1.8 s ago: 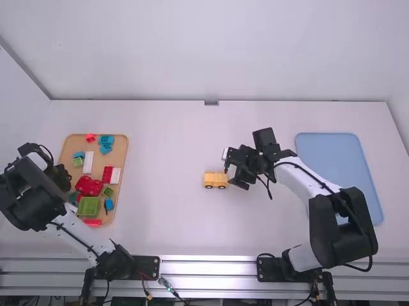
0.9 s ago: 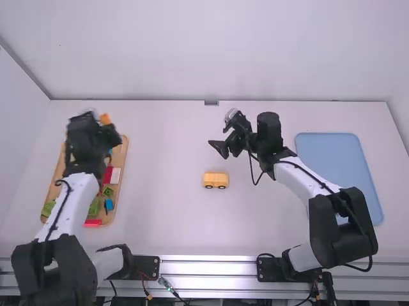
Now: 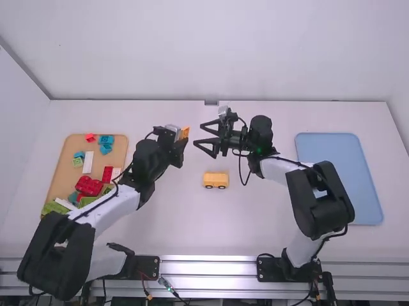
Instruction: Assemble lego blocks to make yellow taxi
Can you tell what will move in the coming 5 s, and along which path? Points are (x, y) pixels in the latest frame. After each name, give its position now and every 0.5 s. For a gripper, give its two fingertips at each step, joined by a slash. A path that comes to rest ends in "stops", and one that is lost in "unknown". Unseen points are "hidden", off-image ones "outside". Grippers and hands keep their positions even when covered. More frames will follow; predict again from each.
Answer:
orange-yellow lego brick: (184, 133) (192, 134) (198, 135) (199, 136) (205, 135) (213, 141) (212, 142) (210, 142) (209, 140) (205, 144) (196, 154)
robot's left gripper: (182, 137)/(186, 139) (192, 138)/(196, 140) (198, 139)/(202, 141) (197, 139)/(203, 142) (186, 140)/(208, 148) (197, 129)/(207, 150) (210, 141)/(206, 161) (210, 132)/(210, 150) (213, 139)/(213, 147) (213, 141)/(213, 147) (200, 141)/(201, 147)
robot's right gripper: (195, 142)/(201, 126) (195, 136)/(204, 124) (193, 137)/(200, 128) (194, 135)/(197, 131) (200, 132)/(203, 128) (212, 138)/(213, 132) (208, 146)/(207, 139) (207, 141)/(207, 134) (205, 141)/(205, 134) (205, 142)/(205, 135) (215, 144)/(217, 122)

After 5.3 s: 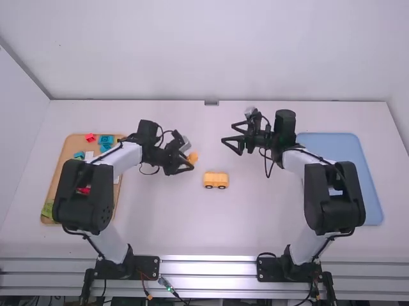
orange-yellow lego brick: (191, 159) (189, 165) (189, 174) (190, 178) stops
robot's left gripper: (191, 163)/(193, 168) (182, 165)/(183, 172) (182, 174)/(182, 180) (186, 176)/(185, 183) (186, 168)/(185, 191) (189, 165)/(189, 187) (190, 163)/(191, 186) (191, 172)/(191, 184) (191, 175)/(191, 182) (190, 175)/(190, 183) (189, 175)/(189, 185)
robot's right gripper: (222, 140)/(231, 126) (225, 143)/(238, 131) (226, 144)/(240, 133) (226, 145)/(240, 133) (226, 146)/(240, 135) (232, 145)/(247, 135) (230, 146)/(244, 135) (227, 147)/(241, 136) (227, 151)/(239, 138) (226, 159)/(239, 136) (225, 170)/(238, 149)

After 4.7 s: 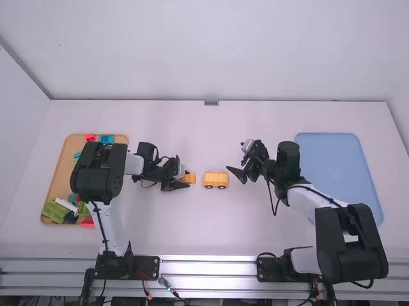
orange-yellow lego brick: (189, 178) (188, 178) (187, 176) (187, 176) (188, 170) (189, 169) (190, 170) (190, 171) (195, 161) (200, 152) (204, 144)
robot's left gripper: (189, 174)/(189, 186) (189, 174)/(189, 184) (185, 173)/(185, 181) (185, 174)/(186, 180) (186, 163)/(187, 170) (197, 171)/(198, 178) (197, 170)/(197, 176) (196, 169)/(196, 176) (199, 160)/(200, 167) (204, 145)/(204, 153) (206, 135)/(207, 142)
robot's right gripper: (227, 167)/(240, 145) (224, 173)/(236, 151) (224, 174)/(235, 152) (222, 180)/(231, 158) (219, 187)/(225, 163) (216, 187)/(219, 164) (216, 188)/(217, 165) (216, 189)/(217, 166) (216, 181)/(217, 156) (216, 165)/(216, 142) (214, 149)/(212, 130)

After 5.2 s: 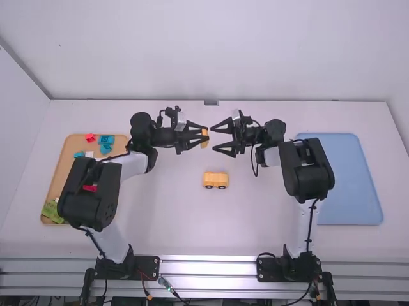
orange-yellow lego brick: (204, 138) (207, 135) (210, 133) (213, 131) (219, 133) (224, 136) (231, 145) (240, 172) (241, 182) stops
robot's left gripper: (207, 130)/(208, 137) (213, 125)/(214, 132) (215, 124)/(216, 131) (213, 116)/(216, 140) (193, 115)/(195, 137) (187, 125)/(200, 140) (182, 139)/(189, 160) (183, 136)/(188, 159) (183, 137)/(188, 160) (182, 136)/(188, 159) (187, 139)/(191, 162)
robot's right gripper: (213, 148)/(211, 129) (211, 143)/(209, 128) (208, 140)/(207, 132) (212, 137)/(211, 131) (235, 124)/(235, 119) (223, 129)/(226, 127) (234, 155)/(237, 149) (243, 180)/(244, 174) (246, 184)/(247, 178) (245, 191)/(248, 168) (237, 183)/(240, 161)

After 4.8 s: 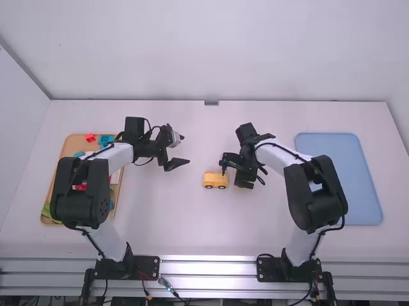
orange-yellow lego brick: (243, 184) (243, 184) (243, 184) (243, 184) (243, 184) (243, 184) (243, 184) (242, 184) (240, 182) (234, 174) (229, 175)
robot's left gripper: (184, 138)/(189, 161) (200, 152)/(201, 177) (210, 161)/(208, 186) (210, 162)/(209, 187) (211, 162)/(209, 187) (211, 162)/(209, 187) (211, 162)/(209, 187) (210, 163)/(209, 187) (218, 167)/(216, 192) (216, 170)/(215, 193) (217, 176)/(216, 190)
robot's right gripper: (240, 186)/(243, 164) (236, 180)/(240, 159) (239, 185)/(241, 163) (240, 191)/(245, 168) (242, 189)/(247, 168) (243, 191)/(248, 171) (243, 191)/(246, 176) (243, 189)/(244, 182) (240, 187)/(241, 180) (233, 178)/(233, 171) (223, 179)/(222, 172)

